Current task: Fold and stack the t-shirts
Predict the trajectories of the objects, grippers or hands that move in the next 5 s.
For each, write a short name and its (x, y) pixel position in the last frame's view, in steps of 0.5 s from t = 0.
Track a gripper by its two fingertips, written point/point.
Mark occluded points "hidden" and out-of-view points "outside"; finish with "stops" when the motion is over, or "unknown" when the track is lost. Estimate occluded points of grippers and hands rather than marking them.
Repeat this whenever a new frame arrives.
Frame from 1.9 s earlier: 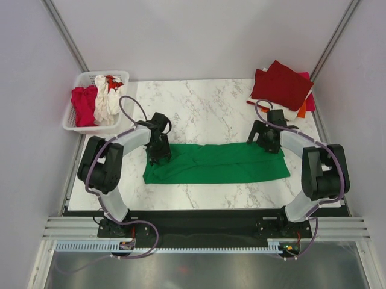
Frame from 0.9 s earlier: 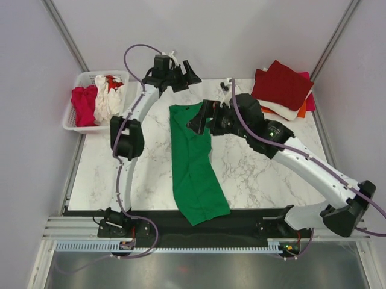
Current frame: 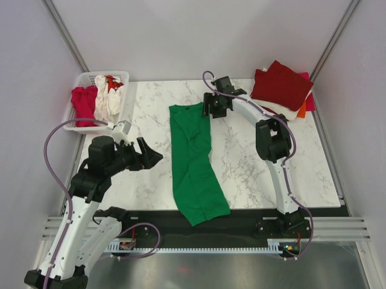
green t-shirt: (195, 166) (197, 157) (200, 142) (200, 141) (200, 141) (200, 141) (200, 141) (199, 141) (199, 143) (199, 145) (198, 131)
robot's left gripper: (147, 156)/(162, 155) (147, 163)/(161, 162) (147, 164)/(161, 163) (150, 166)/(165, 164) (157, 208)/(173, 210) (174, 171)/(185, 168) (173, 185)/(182, 182) (182, 190)/(189, 188) (185, 193)/(185, 193) (183, 190)/(183, 190) (186, 165)/(186, 165)
robot's right gripper: (203, 116)/(213, 117) (203, 109)/(203, 109) (212, 97)/(212, 97) (212, 93)/(225, 99) (228, 137)/(239, 142) (219, 164)/(231, 167) (221, 175)/(231, 177) (216, 185)/(223, 187) (221, 195)/(221, 195) (226, 197)/(226, 197) (212, 159)/(212, 159)

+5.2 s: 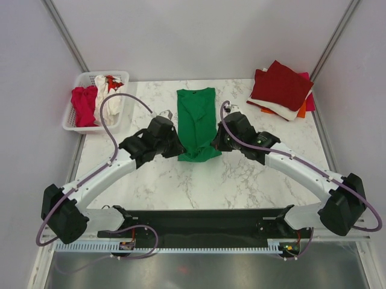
robot's left gripper: (184, 150)/(184, 150) (185, 135)/(185, 134) (183, 131)/(183, 131) (176, 127)/(186, 125) (172, 118)/(184, 116) (182, 134)/(191, 133) (175, 114)/(184, 112) (172, 145)/(182, 144) (177, 155)/(186, 153) (176, 155)/(184, 154) (180, 157)/(183, 156)
robot's right gripper: (212, 143)/(212, 143) (217, 131)/(217, 131) (215, 127)/(215, 127) (210, 122)/(221, 123) (217, 110)/(225, 112) (210, 146)/(210, 146) (213, 156)/(215, 156) (211, 143)/(221, 143) (220, 157)/(220, 157) (220, 156)/(235, 157) (219, 152)/(226, 152)

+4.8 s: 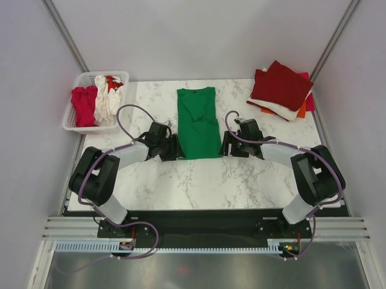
green t-shirt: (198, 125) (198, 125) (198, 125) (202, 135) (202, 140) (202, 140) (202, 135) (203, 135) (204, 136) stops
robot's left gripper: (176, 158)/(184, 156) (181, 157)/(183, 156) (183, 156)/(183, 156) (183, 162)/(183, 162) (177, 157)/(177, 157) (180, 134)/(180, 134) (181, 110)/(191, 107) (173, 112)/(184, 109) (179, 135)/(188, 134) (190, 140)/(198, 139) (186, 147)/(195, 146)
robot's right gripper: (219, 153)/(232, 155) (220, 153)/(223, 154) (219, 155)/(219, 155) (227, 167)/(227, 167) (230, 148)/(230, 148) (228, 130)/(228, 130) (221, 111)/(235, 114) (222, 111)/(230, 113) (216, 149)/(216, 149) (211, 144)/(217, 146) (217, 157)/(218, 158)

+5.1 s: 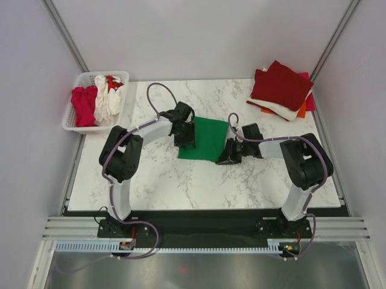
robot's left gripper: (186, 147)/(195, 147) (184, 147)/(192, 148) (182, 142)/(194, 144) (179, 147)/(191, 149) (166, 147)/(179, 149) (170, 152)/(183, 154) (184, 159)/(200, 160) (196, 159)/(199, 159) (201, 145)/(201, 145) (201, 140)/(201, 140) (199, 139)/(199, 139)
robot's right gripper: (217, 162)/(218, 163) (213, 159)/(221, 162) (221, 152)/(235, 156) (213, 142)/(222, 148) (209, 154)/(213, 156) (210, 152)/(225, 157) (226, 149)/(241, 156) (219, 141)/(231, 149) (216, 136)/(226, 146) (209, 132)/(217, 143) (208, 131)/(215, 141)

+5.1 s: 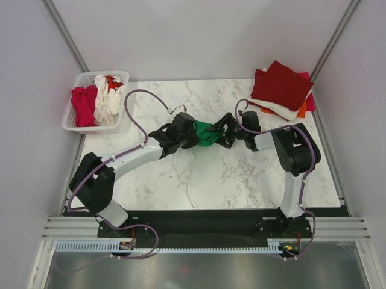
green t-shirt: (204, 133) (202, 134) (201, 137) (202, 135) (212, 112) (244, 81) (278, 78) (280, 82) stops
robot's left gripper: (199, 140)/(199, 140) (196, 145)/(196, 145) (196, 146)/(196, 146) (184, 170)/(196, 167) (152, 157)/(169, 158) (136, 164)/(154, 164) stops
robot's right gripper: (208, 130)/(215, 141) (208, 128)/(215, 139) (213, 136)/(213, 136) (218, 131)/(218, 131) (220, 99)/(220, 99) (240, 60)/(240, 60) (303, 81)/(306, 89) (309, 94)/(315, 108) (292, 88)/(297, 94) (281, 93)/(285, 98) (282, 94)/(286, 99)

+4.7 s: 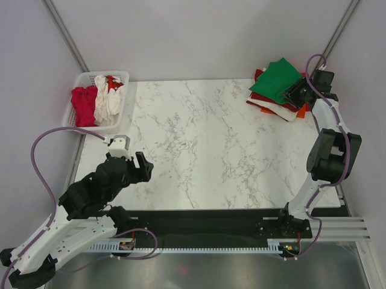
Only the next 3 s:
robot's right gripper: (282, 94)/(286, 99) (282, 96)/(285, 99) (285, 100)/(285, 100) (290, 105)/(297, 113) (294, 100)/(304, 109) (243, 139)/(261, 142) (279, 132)/(301, 142)

